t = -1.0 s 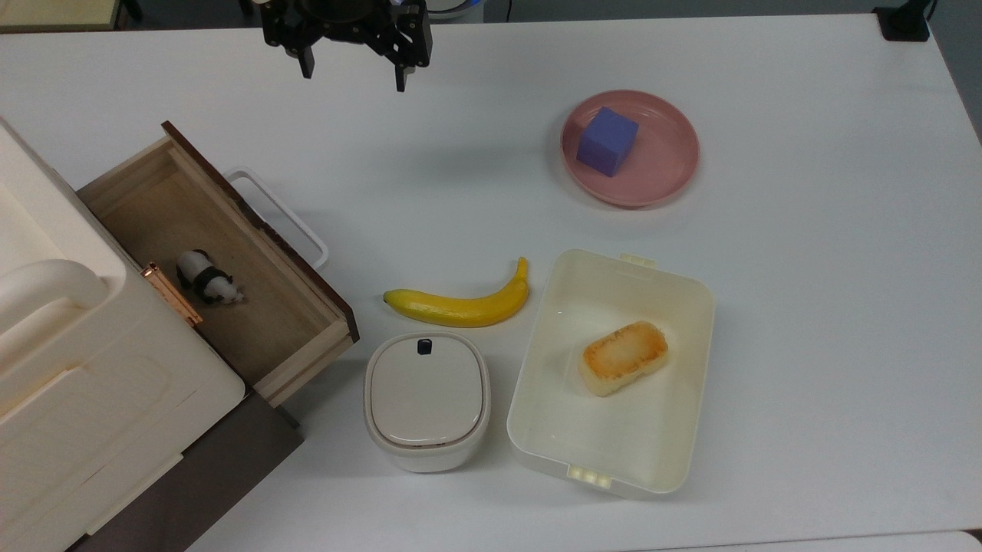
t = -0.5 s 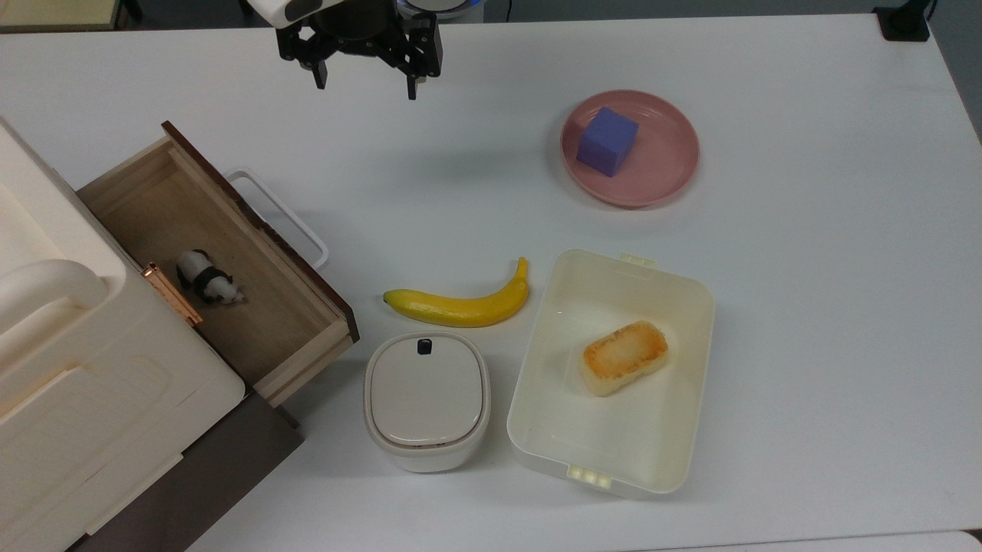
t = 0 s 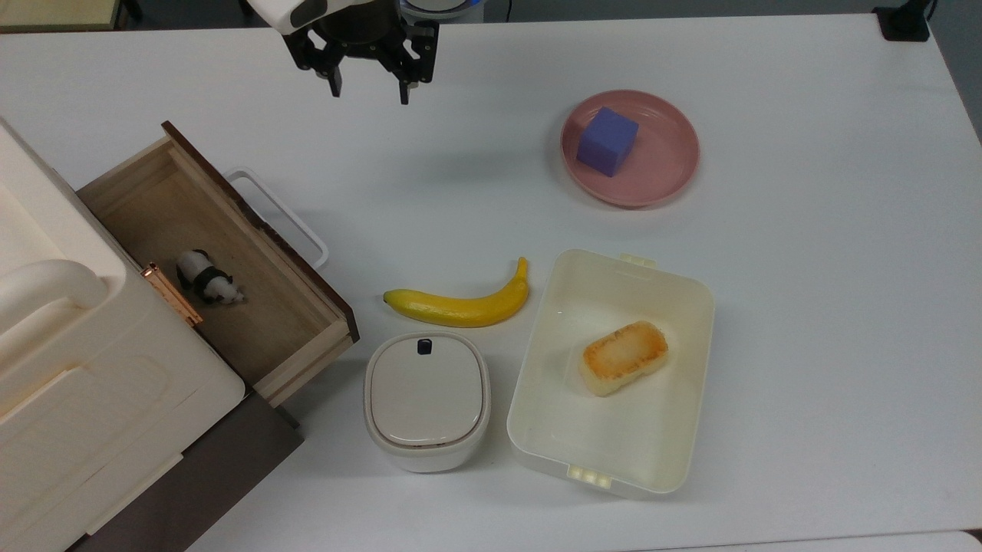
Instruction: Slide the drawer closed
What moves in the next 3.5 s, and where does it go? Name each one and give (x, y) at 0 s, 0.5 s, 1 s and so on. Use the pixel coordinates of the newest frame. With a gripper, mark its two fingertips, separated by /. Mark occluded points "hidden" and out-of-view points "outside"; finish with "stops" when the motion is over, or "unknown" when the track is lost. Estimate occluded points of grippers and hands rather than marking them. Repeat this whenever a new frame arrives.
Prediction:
wooden drawer with white handle: (210, 270) (210, 270) (210, 270) (173, 293) (122, 325) (111, 334) stops
gripper: (341, 89)/(404, 95) (391, 107)/(398, 109) (345, 199)/(350, 203) (279, 251)/(283, 256) (218, 272)/(223, 277) (211, 267)/(225, 281) (309, 107)/(384, 121) (346, 111)/(428, 110)

